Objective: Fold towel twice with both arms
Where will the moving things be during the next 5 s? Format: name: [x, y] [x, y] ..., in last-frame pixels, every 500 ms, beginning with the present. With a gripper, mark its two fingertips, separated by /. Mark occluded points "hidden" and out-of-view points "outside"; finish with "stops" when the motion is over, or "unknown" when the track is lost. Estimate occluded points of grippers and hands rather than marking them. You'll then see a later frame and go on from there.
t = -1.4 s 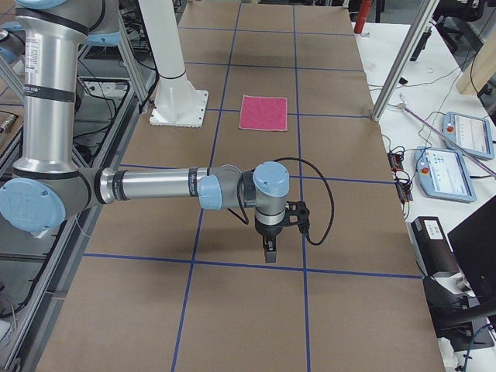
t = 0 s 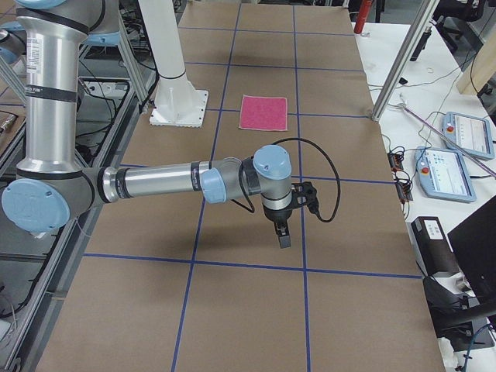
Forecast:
robot's left gripper: outside outside outside [299, 16]/[295, 20] [290, 36]/[289, 37] [273, 58]/[274, 59] [259, 73]/[262, 74] [250, 81]/[254, 82] [246, 89]/[251, 90] [245, 92]/[249, 94] [245, 95]/[247, 96]
robot's right gripper: [278, 219]/[284, 244] [285, 214]/[293, 239] [293, 204]/[300, 229] [300, 174]/[304, 197] [298, 143]/[296, 165] [283, 124]/[278, 144] [266, 118]/[259, 136] [259, 113]/[249, 130] [257, 109]/[247, 125] stops

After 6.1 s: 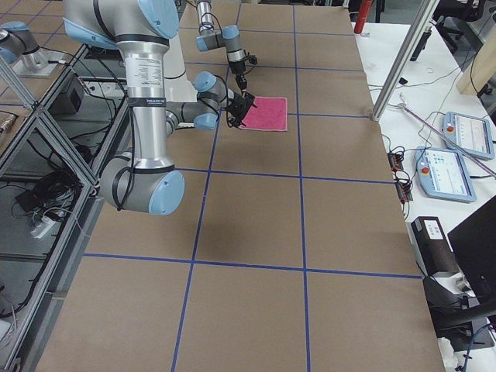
robot's right gripper: [255, 108]/[245, 125] [249, 110]/[240, 126] [247, 112]/[237, 125] [246, 116]/[238, 128] [245, 119]/[239, 128] stops

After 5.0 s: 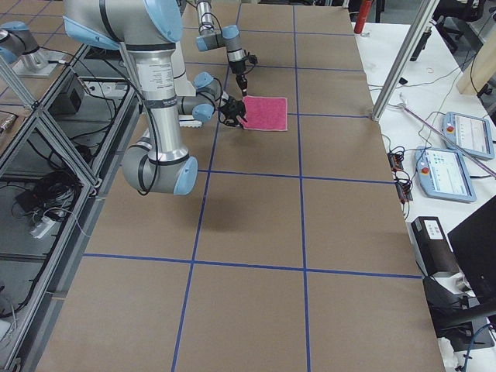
robot's left gripper: [245, 96]/[245, 96] [245, 96]/[245, 96] [245, 96]/[245, 96] [245, 94]/[245, 94] [244, 85]/[244, 85] [249, 80]/[249, 80] [258, 83]/[258, 83] [264, 86]/[264, 86] [267, 89]/[267, 89] [271, 90]/[271, 90] [273, 90]/[273, 90]
robot's right gripper: [246, 122]/[242, 127] [245, 123]/[244, 125] [246, 124]/[246, 124] [247, 119]/[247, 119] [243, 107]/[243, 107] [244, 105]/[244, 105] [254, 112]/[254, 112] [258, 113]/[258, 113] [259, 115]/[259, 115] [259, 116]/[259, 116] [262, 119]/[262, 119]

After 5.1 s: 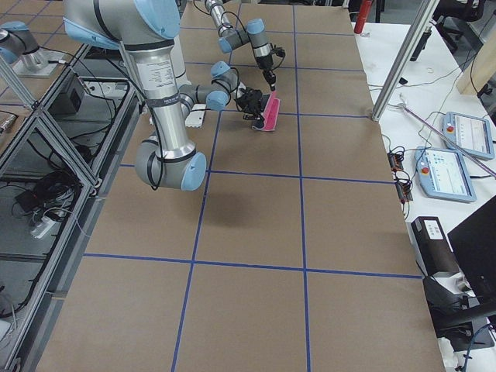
robot's left gripper: [273, 90]/[273, 90] [276, 94]/[276, 94] [276, 94]/[277, 94] [275, 90]/[279, 93] [275, 82]/[279, 86] [274, 78]/[276, 81] [270, 80]/[271, 84] [262, 88]/[265, 91] [259, 93]/[262, 96] stops
robot's right gripper: [263, 121]/[263, 121] [264, 122]/[264, 122] [269, 122]/[269, 122] [278, 115]/[273, 123] [287, 107]/[279, 122] [298, 107]/[294, 123] [298, 115]/[303, 130] stops

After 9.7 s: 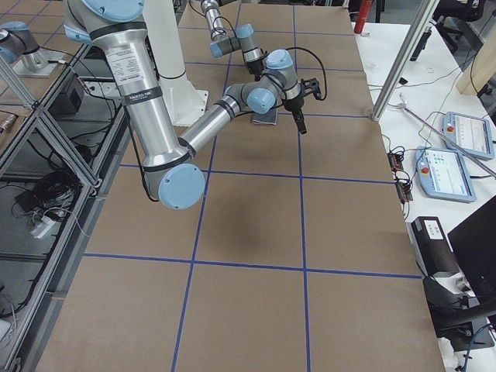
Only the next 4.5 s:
pink and grey towel: [265, 109] [265, 110] [265, 111] [265, 113] [265, 114] [265, 115] [266, 116] stops
robot's left gripper: [265, 97]/[265, 97] [262, 100]/[262, 100] [261, 101]/[261, 101] [264, 104]/[264, 104] [265, 107]/[265, 107] [266, 111]/[266, 111] [266, 114]/[266, 114] [265, 115]/[265, 115] [265, 116]/[265, 117] [266, 120]/[266, 120]

